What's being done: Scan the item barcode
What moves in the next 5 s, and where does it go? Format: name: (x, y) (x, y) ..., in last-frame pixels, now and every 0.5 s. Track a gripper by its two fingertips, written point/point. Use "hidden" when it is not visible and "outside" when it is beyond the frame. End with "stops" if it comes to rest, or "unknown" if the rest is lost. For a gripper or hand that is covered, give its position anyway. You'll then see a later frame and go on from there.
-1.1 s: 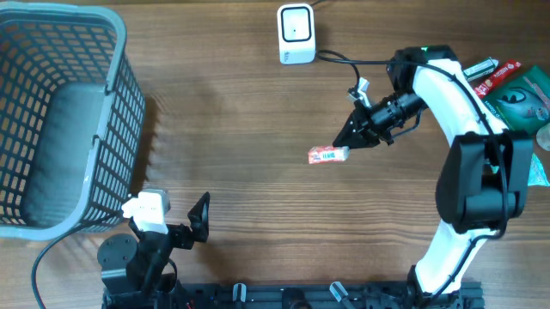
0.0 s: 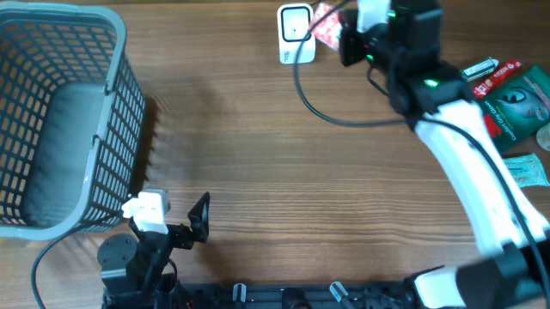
small red and white packet: (328, 26) (310, 19) (297, 9) hidden hidden hidden (516, 100) stops
robot's right gripper: (339, 12)/(340, 11) (301, 6)/(302, 6) (306, 7)/(308, 6) outside (542, 76)/(543, 76) (516, 28)/outside (532, 52)/outside (485, 140)/(545, 149) (420, 149)/(469, 142) (397, 154)/(438, 154) (395, 157)/(435, 157)

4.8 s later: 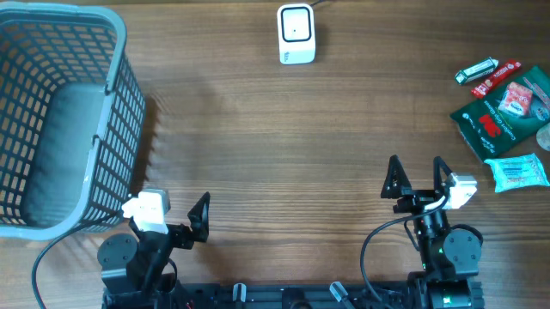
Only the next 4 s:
robot's left gripper: (165, 190)/(207, 194) (165, 190)/(207, 194) (167, 161)/(210, 173) (159, 162)/(203, 167) (152, 163)/(196, 165) stops

